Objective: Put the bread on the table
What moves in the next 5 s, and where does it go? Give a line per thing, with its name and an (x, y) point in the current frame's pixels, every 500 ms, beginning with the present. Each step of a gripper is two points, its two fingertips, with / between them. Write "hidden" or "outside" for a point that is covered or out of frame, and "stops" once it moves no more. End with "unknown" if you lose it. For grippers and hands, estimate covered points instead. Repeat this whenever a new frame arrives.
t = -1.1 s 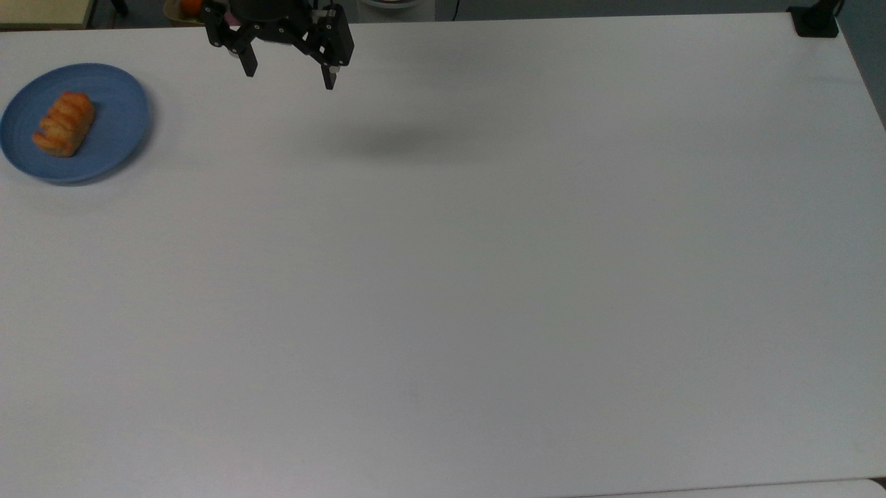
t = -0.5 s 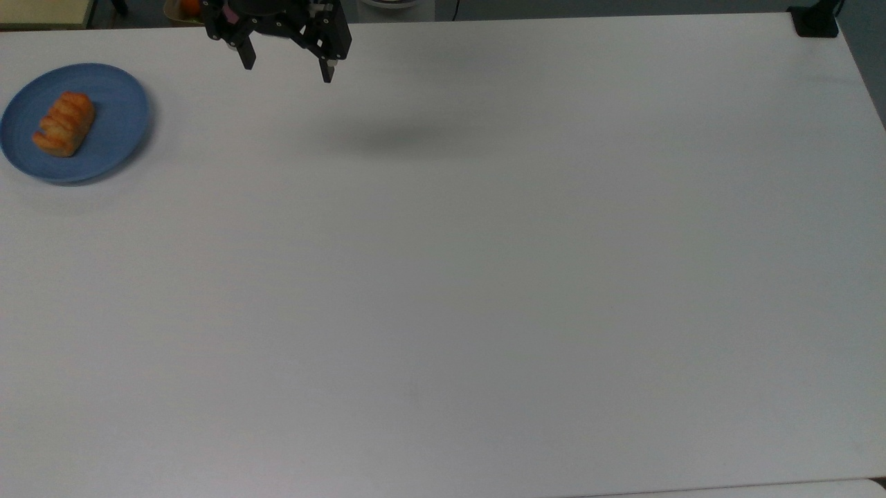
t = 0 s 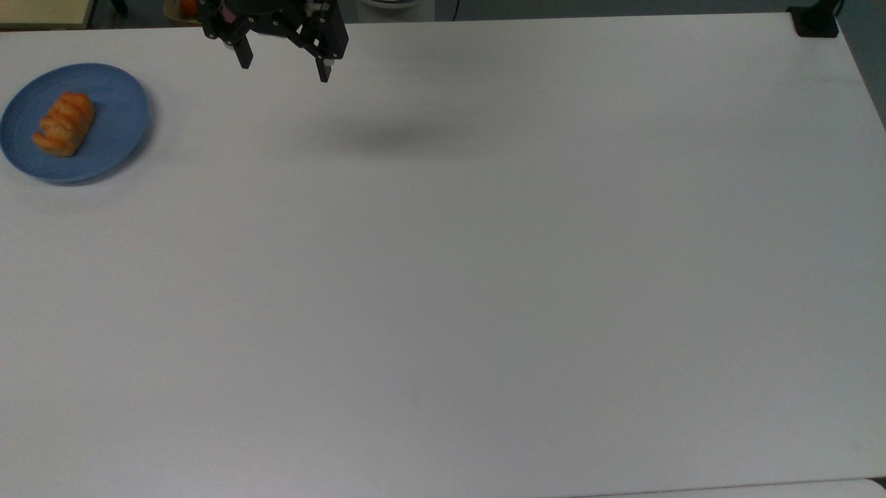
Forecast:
golden bread pastry: (65, 124) (65, 124) (65, 124) (65, 124) (65, 124) (65, 124) (65, 124) (65, 124) (65, 124) (59, 120) (48, 113)
gripper: (250, 64)/(321, 76) (237, 59)/(308, 73) (168, 43)/(237, 60) (63, 26)/(131, 44) (38, 60)/(101, 74) (26, 83)/(86, 99) (32, 102)/(89, 118) (39, 113)/(92, 129) (57, 123)/(80, 129) (65, 125)/(71, 126) (50, 115)/(56, 116)

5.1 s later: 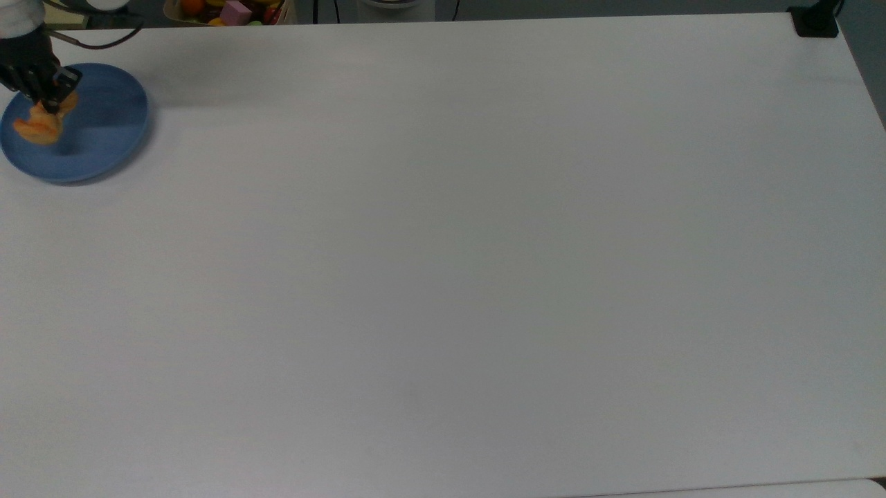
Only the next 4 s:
golden bread pastry: (46, 112) (21, 117) (26, 169) (44, 234) (54, 283) stops
gripper: (47, 112)/(53, 113) (16, 113)/(23, 115) (20, 161)/(28, 163) (39, 241)/(48, 243) (50, 279)/(65, 283) (28, 276)/(76, 289) (14, 272)/(81, 291) (24, 232)/(89, 254) (100, 139)/(165, 162)

